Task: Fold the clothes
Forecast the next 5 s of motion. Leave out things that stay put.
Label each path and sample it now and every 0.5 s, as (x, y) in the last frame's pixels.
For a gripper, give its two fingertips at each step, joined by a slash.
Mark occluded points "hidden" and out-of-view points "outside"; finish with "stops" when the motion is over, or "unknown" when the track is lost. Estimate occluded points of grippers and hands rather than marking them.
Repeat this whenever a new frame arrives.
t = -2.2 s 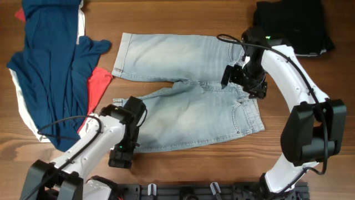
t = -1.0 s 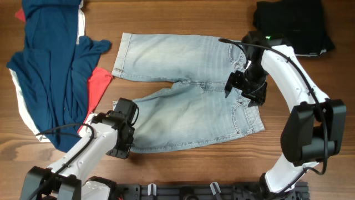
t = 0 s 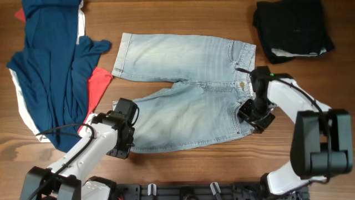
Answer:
light blue denim shorts: (189, 92) (190, 92) (187, 81) (198, 86) (203, 76) (204, 76) (204, 75) (204, 74) (204, 74) (207, 72) (207, 71)
robot's left gripper: (123, 146)/(123, 146) (120, 150)/(120, 150) (107, 115)/(107, 115) (106, 107)/(106, 107) (129, 68)/(129, 68) (128, 68)/(139, 51) (126, 66)/(144, 47) (118, 72)/(134, 52) (117, 77)/(133, 56) (117, 82)/(133, 62) (117, 83)/(133, 63)
robot's right gripper: (242, 124)/(252, 132) (249, 128)/(250, 129) (255, 108)/(256, 109) (262, 109)/(262, 109) (264, 95)/(265, 95) (263, 77)/(270, 84) (251, 62)/(271, 73) (233, 73)/(233, 73) (224, 65)/(224, 65) (217, 54)/(217, 54) (191, 58)/(191, 58)

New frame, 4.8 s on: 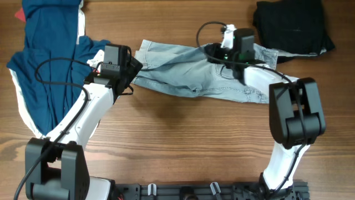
robot's left gripper: (117, 83)/(133, 63) (116, 83)/(131, 63) (115, 83)/(131, 63) (115, 86)/(131, 65) (118, 73)/(142, 63) (139, 65)/(160, 63) (145, 63)/(145, 63) (138, 39)/(151, 36) (134, 53)/(157, 47) (113, 55)/(135, 41) (86, 64)/(100, 40)
robot's right gripper: (204, 49)/(204, 49) (186, 59)/(186, 59) (177, 68)/(177, 68) (188, 17)/(188, 17) (198, 31)/(210, 32) (215, 34)/(227, 37) (215, 35)/(227, 38) (215, 35)/(227, 38) (217, 32)/(231, 34) (203, 35)/(208, 35) (158, 65)/(161, 63)

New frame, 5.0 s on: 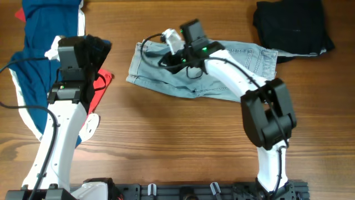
light blue denim shorts: (205, 70) (205, 70) (205, 67) (205, 67) (205, 67) (207, 67) (191, 73) (186, 75) stops
robot's left gripper: (86, 64)/(100, 40) (91, 77)/(105, 53) (112, 88)/(130, 67) (116, 77)/(139, 71) (123, 73)/(145, 72) (140, 76)/(140, 76) (118, 91)/(118, 91) (109, 100)/(130, 87) (102, 66)/(127, 58) (118, 75)/(139, 70) (124, 78)/(145, 74)
robot's right gripper: (158, 65)/(161, 63) (162, 57)/(168, 54) (172, 32)/(179, 31) (196, 35)/(217, 35) (205, 34)/(227, 33) (209, 35)/(232, 35) (215, 45)/(238, 49) (223, 43)/(246, 49) (226, 42)/(248, 47) (243, 67)/(262, 75) (241, 88)/(259, 97)

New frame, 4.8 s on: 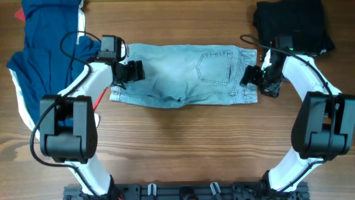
light blue denim shorts: (186, 75) (186, 75) (186, 72) (196, 72) (183, 70) (171, 73) (168, 74) (165, 76) (161, 79) (158, 81) (155, 83)
robot's left gripper: (121, 77)/(142, 73) (124, 78)/(145, 74) (126, 78)/(145, 74) (140, 81)/(159, 74) (141, 81)/(159, 73) (141, 81)/(159, 73) (137, 86)/(158, 77) (118, 83)/(141, 70) (85, 81)/(104, 60) (85, 83)/(104, 61) (91, 82)/(112, 65)
robot's right gripper: (241, 84)/(260, 93) (238, 91)/(251, 99) (245, 86)/(246, 87) (262, 73)/(263, 74) (205, 62)/(207, 62) (178, 68)/(180, 68) (172, 69)/(174, 69) (172, 69)/(174, 68) (156, 78)/(167, 72) (162, 76)/(181, 69) (173, 66)/(195, 60)

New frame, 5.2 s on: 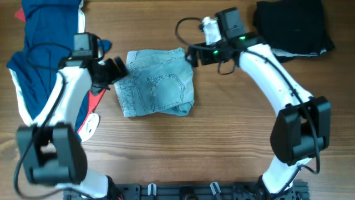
light blue denim shorts: (155, 83) (156, 83) (159, 81) (162, 78) (168, 73) (177, 65) (186, 58) (187, 57) (187, 52) (196, 47) (201, 45)
robot's left gripper: (105, 86)/(126, 72) (125, 81)/(133, 76) (138, 70)/(139, 69) (129, 50)/(152, 45) (103, 56)/(126, 43) (99, 62)/(123, 49) (100, 64)/(123, 50) (100, 64)/(123, 50) (100, 66)/(123, 52) stops
robot's right gripper: (188, 57)/(210, 53) (192, 55)/(215, 52) (193, 55)/(215, 51) (191, 57)/(214, 54) (187, 81)/(205, 80) (197, 69)/(198, 69) (224, 39)/(245, 39) (191, 50)/(210, 50) (187, 74)/(204, 76) (217, 51)/(236, 48) (202, 45)/(222, 47)

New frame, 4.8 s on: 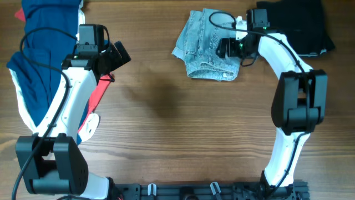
light blue denim shorts: (209, 46) (193, 45) (187, 45) (190, 45) (208, 45) (214, 42) (205, 34) (215, 34) (228, 35) (244, 28) (270, 18)
folded black garment: (292, 29) (292, 29) (292, 29) (292, 29) (292, 29) (292, 29) (292, 29) (295, 29) (301, 31) (305, 33) (308, 35)
robot's right gripper: (215, 52)/(236, 53) (183, 55)/(203, 55) (196, 57)/(217, 63) (208, 60)/(209, 61) (239, 52)/(256, 54) (222, 61)/(237, 72) (209, 59)/(210, 59) (228, 59)/(229, 60) (243, 45)/(245, 45) (236, 27)/(238, 27) (275, 8)/(277, 8)

